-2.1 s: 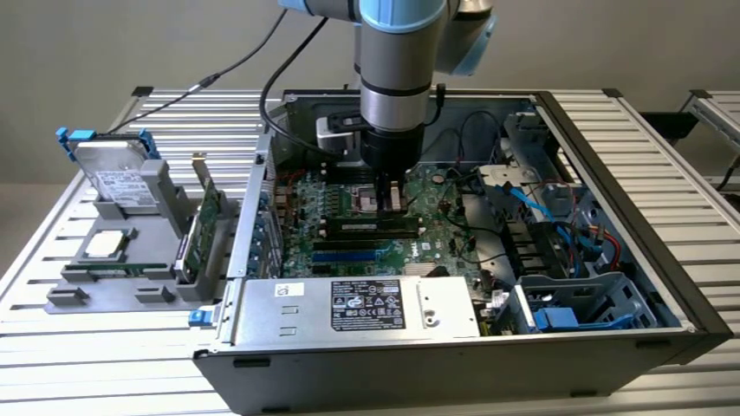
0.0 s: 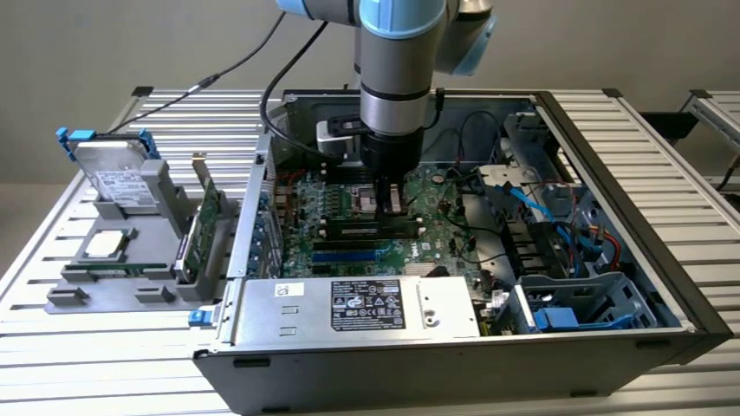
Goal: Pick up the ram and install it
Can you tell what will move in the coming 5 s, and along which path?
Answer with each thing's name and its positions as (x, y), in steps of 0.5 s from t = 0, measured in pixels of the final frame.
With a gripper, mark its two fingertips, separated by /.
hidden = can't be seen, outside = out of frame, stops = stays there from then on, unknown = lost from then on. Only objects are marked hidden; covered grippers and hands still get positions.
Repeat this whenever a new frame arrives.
gripper: (382, 220)/(385, 232) (382, 216)/(386, 233) (383, 208)/(387, 225) (383, 205)/(387, 221) (384, 211)/(386, 216) (385, 213)/(385, 213) (385, 213)/(385, 213) (385, 213)/(385, 213) (387, 213)/(387, 213) (400, 213)/(400, 213) (402, 213)/(402, 214)

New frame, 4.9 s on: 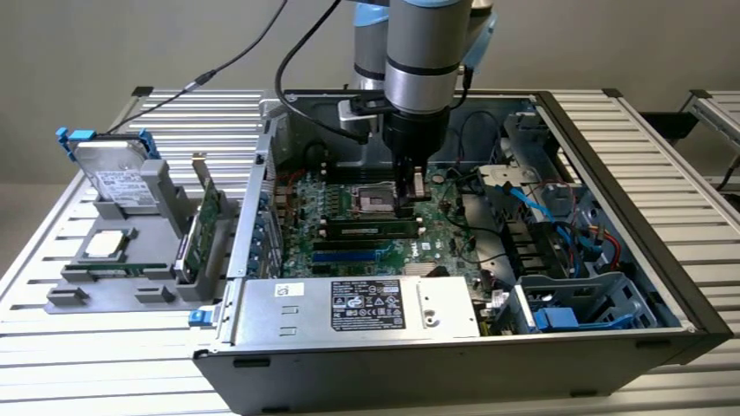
gripper: (403, 213)/(403, 214) (398, 214)/(398, 214) (398, 216)/(398, 216) (398, 218)/(398, 218) (397, 220)/(397, 220) (397, 221)/(397, 221) (397, 222)/(397, 222) (397, 223)/(397, 223) (397, 224)/(397, 224) (394, 222)/(394, 222) (387, 221)/(387, 221)

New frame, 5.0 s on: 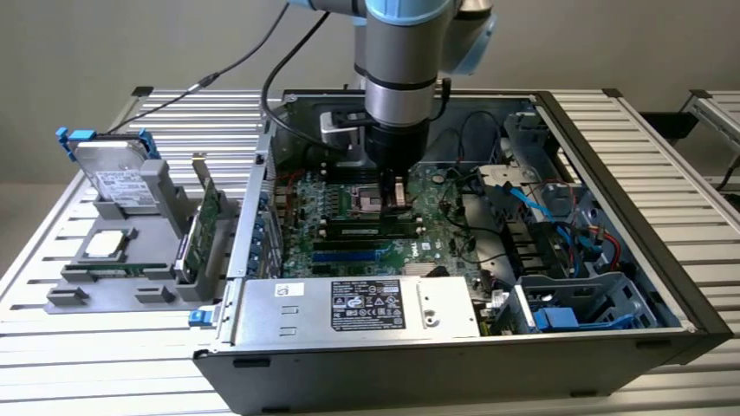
gripper: (387, 221)/(387, 221) (383, 220)/(383, 220) (378, 220)/(378, 220) (372, 220)/(372, 220) (366, 220)/(366, 220) (361, 220)/(361, 221) stops

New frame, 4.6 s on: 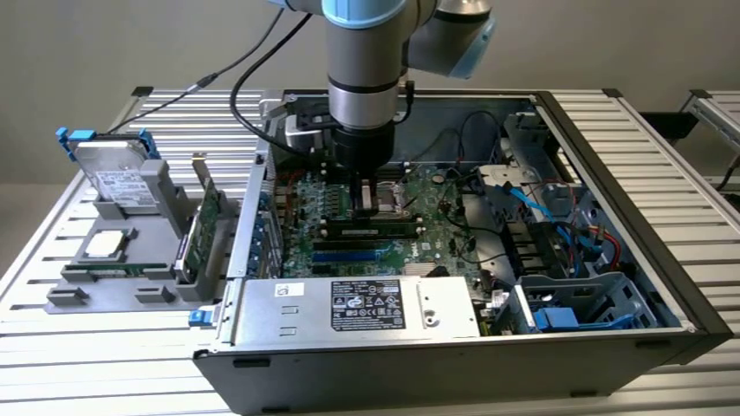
gripper: (360, 224)/(360, 224) (360, 224)/(360, 224) (360, 222)/(360, 222) (361, 217)/(361, 217) (369, 215)/(369, 215) (378, 213)/(378, 214) stops

